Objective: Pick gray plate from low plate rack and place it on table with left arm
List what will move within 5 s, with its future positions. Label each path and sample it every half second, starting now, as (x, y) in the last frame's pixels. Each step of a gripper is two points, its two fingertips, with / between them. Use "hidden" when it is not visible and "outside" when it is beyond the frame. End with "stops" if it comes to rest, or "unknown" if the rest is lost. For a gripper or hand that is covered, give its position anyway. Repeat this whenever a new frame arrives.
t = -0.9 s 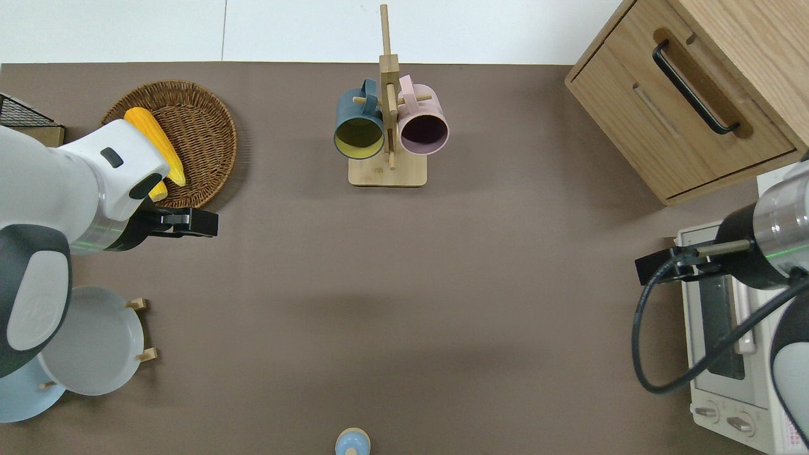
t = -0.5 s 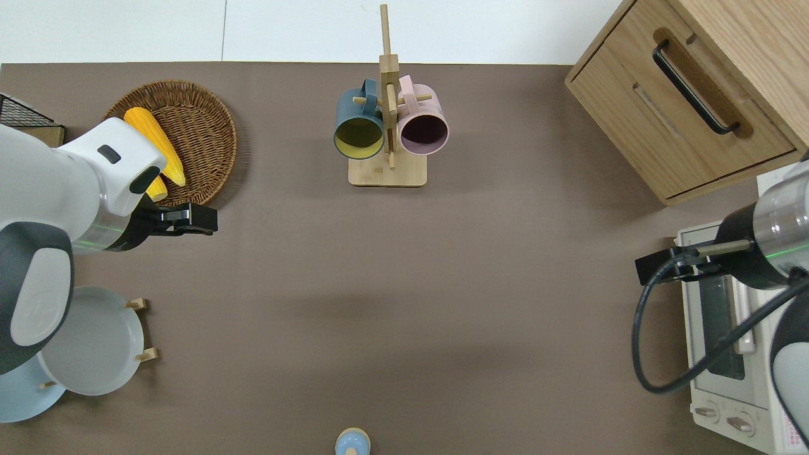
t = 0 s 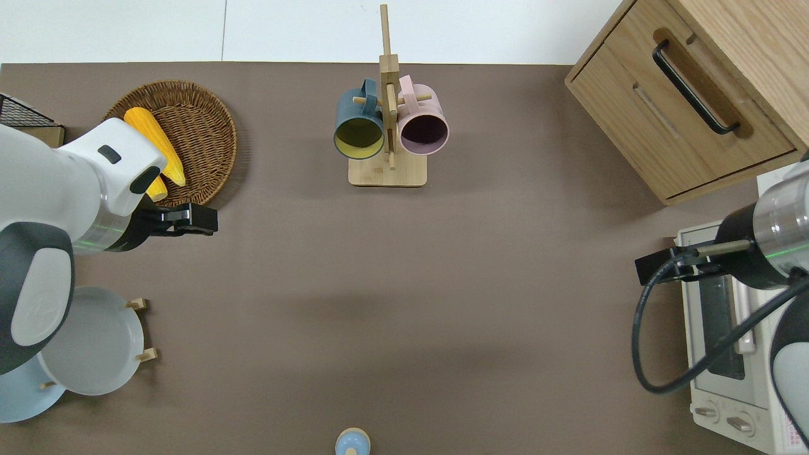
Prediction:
gray plate: (90, 340) (90, 340) (90, 340) (90, 340) (90, 340) (87, 339) (91, 336) (144, 321) (198, 307) (244, 297) (254, 302)
left gripper: (216, 217)/(216, 225) (185, 234)/(184, 243) (129, 263)/(126, 274) (101, 286)/(93, 300) (91, 307)/(77, 323) (87, 310)/(72, 326) (91, 306)/(75, 321) (132, 295)/(120, 310) (173, 285)/(165, 298) (208, 275)/(203, 287) (216, 264)/(211, 277)

